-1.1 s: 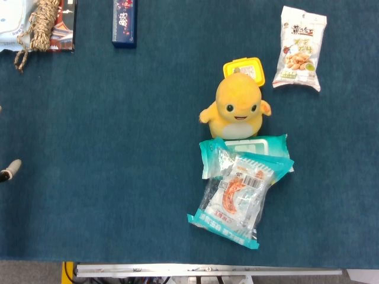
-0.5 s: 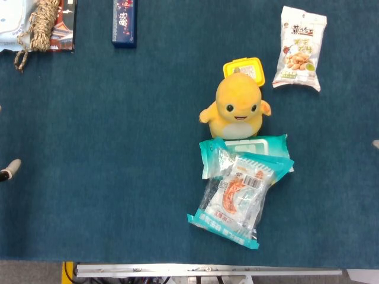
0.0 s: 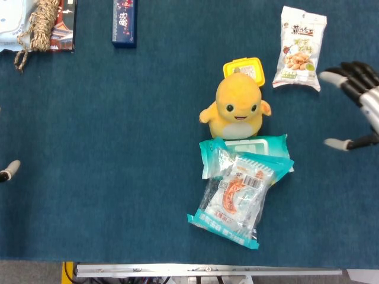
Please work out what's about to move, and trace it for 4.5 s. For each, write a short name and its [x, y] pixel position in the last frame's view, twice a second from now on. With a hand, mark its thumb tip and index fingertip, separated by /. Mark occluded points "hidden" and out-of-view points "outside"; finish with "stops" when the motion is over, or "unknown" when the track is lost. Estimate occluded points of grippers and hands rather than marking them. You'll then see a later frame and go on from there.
left robot hand: [18, 163]/[0, 109] [16, 164]/[0, 111] [15, 165]/[0, 112] [12, 166]/[0, 112] [12, 166]/[0, 112] [12, 165]/[0, 112] [10, 165]/[0, 112] [11, 164]/[0, 111] [10, 163]/[0, 110] [14, 160]/[0, 107]
right robot hand: [326, 142]/[321, 75] [270, 134]/[259, 72] [233, 128]/[219, 74] [215, 125]/[201, 75] [222, 116]/[211, 68] [216, 117]/[203, 66] [207, 122]/[194, 73] [230, 106]/[221, 55] [282, 102]/[279, 42] [371, 120]/[378, 59]

